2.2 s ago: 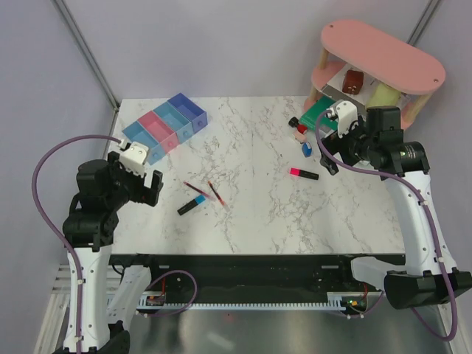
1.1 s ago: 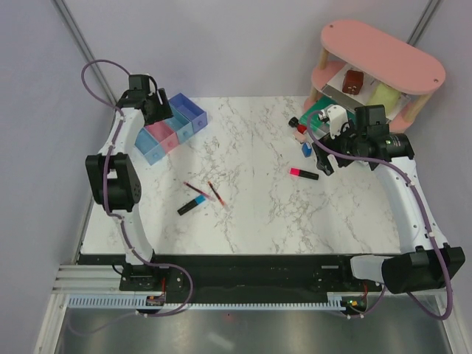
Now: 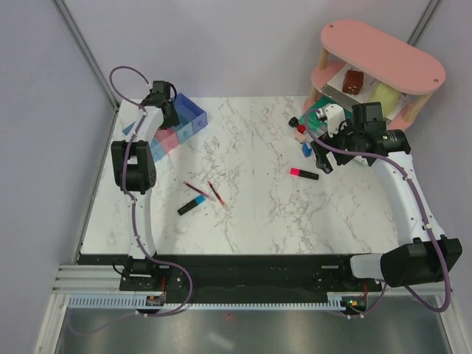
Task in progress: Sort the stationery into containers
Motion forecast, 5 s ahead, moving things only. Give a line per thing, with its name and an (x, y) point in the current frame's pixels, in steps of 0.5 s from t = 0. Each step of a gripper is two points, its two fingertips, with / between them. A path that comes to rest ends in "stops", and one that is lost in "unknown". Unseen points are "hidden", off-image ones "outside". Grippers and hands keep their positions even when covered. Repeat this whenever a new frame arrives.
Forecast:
four-compartment blue and pink organizer: (165, 128) (180, 125) (205, 130) (227, 136) (237, 142) stops
robot's left gripper: (167, 128)/(175, 125) (177, 128)/(178, 128) (210, 135)/(211, 135) (224, 139)/(226, 139) (238, 153)/(245, 153) (235, 152)/(248, 154) (231, 140)/(251, 141) (219, 133)/(240, 137) (206, 141)/(229, 146) (198, 141)/(222, 149) (193, 140)/(216, 149)
robot's right gripper: (317, 165)/(337, 150) (316, 166)/(335, 152) (315, 163)/(334, 149) (302, 156)/(320, 145) (298, 150)/(316, 140) (300, 150)/(316, 141) (301, 151)/(312, 146) (306, 152)/(310, 150) (300, 135)/(304, 132) (274, 130)/(278, 128) (270, 136)/(273, 133)

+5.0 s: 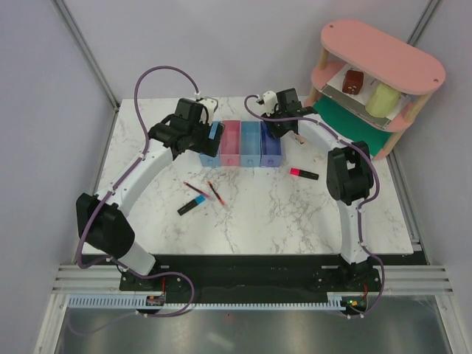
robot's left gripper: (193, 140)/(216, 149) (194, 141)/(217, 150) (195, 142)/(219, 150) (197, 142)/(220, 152) (195, 144)/(217, 155) (190, 147)/(213, 158) (188, 146)/(211, 158) stops
robot's right gripper: (270, 135)/(274, 132) (266, 139)/(274, 133) (268, 138)/(277, 130) (282, 113)/(292, 105) (285, 117)/(298, 104) (291, 122)/(305, 109) (287, 124)/(300, 112) (286, 127)/(297, 115) (287, 126)/(293, 119) (287, 126)/(293, 119) (282, 122)/(289, 115)

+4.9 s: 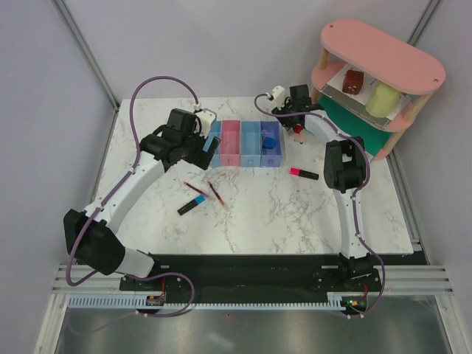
red and black stamp: (294, 125) (294, 115) (291, 130) (275, 172) (266, 191) (265, 193) stops
robot's left gripper: (187, 148)/(209, 160) (185, 148)/(208, 161) (182, 153)/(205, 166) (180, 152)/(203, 166) (179, 151)/(201, 165) (179, 151)/(201, 165) (178, 150)/(200, 165) (192, 156)/(212, 172) (207, 155)/(225, 173) (208, 154)/(226, 172) (208, 151)/(226, 169)
robot's right gripper: (283, 124)/(289, 117) (284, 112)/(291, 104) (277, 127)/(283, 118) (259, 178)/(263, 169) (254, 196)/(257, 188) (251, 199)/(254, 186) (252, 190)/(257, 173) (279, 216)/(283, 200) (276, 202)/(280, 187) (272, 199)/(275, 185) (271, 200)/(274, 190)

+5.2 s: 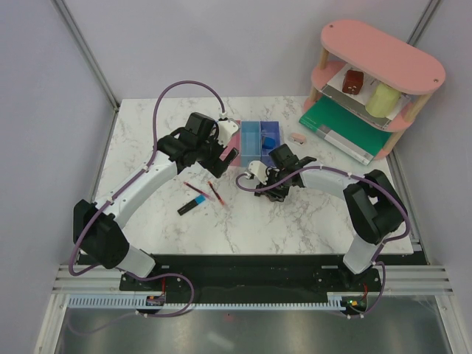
red and black stamp: (265, 195) (264, 183) (265, 174) (267, 170) (268, 168) (267, 169) (268, 168) (269, 167) (271, 166) (271, 165) (271, 156)
robot's left gripper: (207, 151)/(226, 169) (208, 150)/(227, 166) (228, 153)/(245, 167) (243, 161)/(258, 172) (244, 155)/(259, 167) (235, 155)/(252, 168) (244, 157)/(258, 170) (247, 157)/(260, 168) (246, 158)/(260, 168) (246, 157)/(260, 167) (240, 155)/(255, 166)
robot's right gripper: (271, 199)/(273, 191) (270, 191)/(273, 183) (271, 185)/(274, 176) (273, 182)/(277, 174) (275, 179)/(279, 171) (274, 183)/(277, 174) (274, 182)/(278, 173) (273, 176)/(277, 167) (273, 173)/(277, 164) (270, 168)/(274, 158) (269, 166)/(273, 157)

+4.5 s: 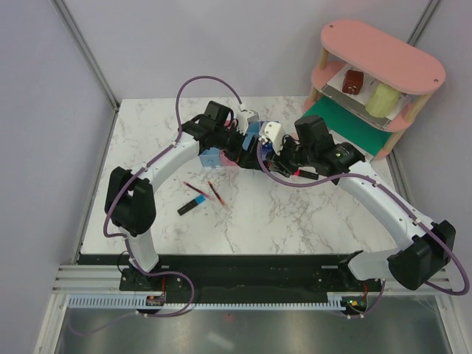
red and black stamp: (271, 164) (271, 155) (271, 145) hidden (273, 144) (270, 148) hidden (267, 149) stops
robot's left gripper: (246, 157)/(260, 167) (235, 155)/(251, 166) (208, 160)/(225, 176) (197, 166)/(214, 183) (195, 167)/(213, 184) (194, 166)/(212, 183) (193, 169)/(211, 186) (194, 171)/(212, 188) (194, 176)/(212, 192) (193, 185)/(210, 200) (191, 186)/(209, 201)
robot's right gripper: (270, 168)/(274, 158) (269, 165)/(273, 156) (272, 145)/(276, 138) (271, 139)/(276, 131) (275, 143)/(279, 136) (274, 149)/(278, 142) (269, 155)/(272, 147) (268, 152)/(274, 139) (291, 145)/(299, 129) (294, 145)/(304, 133) (295, 140)/(305, 129)

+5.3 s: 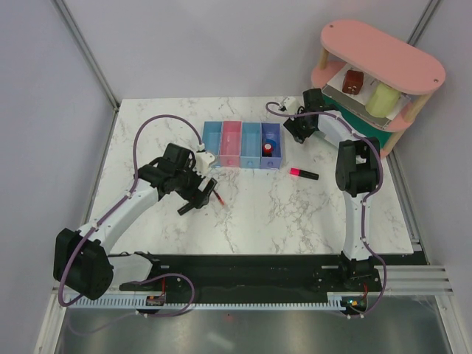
pink eraser: hidden hidden hidden (250, 124) (231, 139) (230, 143) (231, 148) stops
robot's left gripper: (190, 186)/(207, 201) (188, 186)/(206, 202) (181, 182)/(200, 198) (175, 184)/(194, 200) (174, 186)/(192, 204) (174, 186)/(192, 203) (174, 185)/(192, 203) (175, 186)/(193, 203) (175, 186)/(193, 204) (178, 190)/(193, 209) (181, 196)/(191, 218)
robot's right gripper: (296, 140)/(304, 131) (299, 141)/(302, 137) (297, 119)/(301, 115) (250, 121)/(253, 117) (233, 139)/(235, 135) (231, 144)/(233, 139) (231, 149)/(233, 144) (230, 150)/(234, 141) (233, 145)/(239, 134) (279, 150)/(287, 134) (298, 174)/(307, 157)

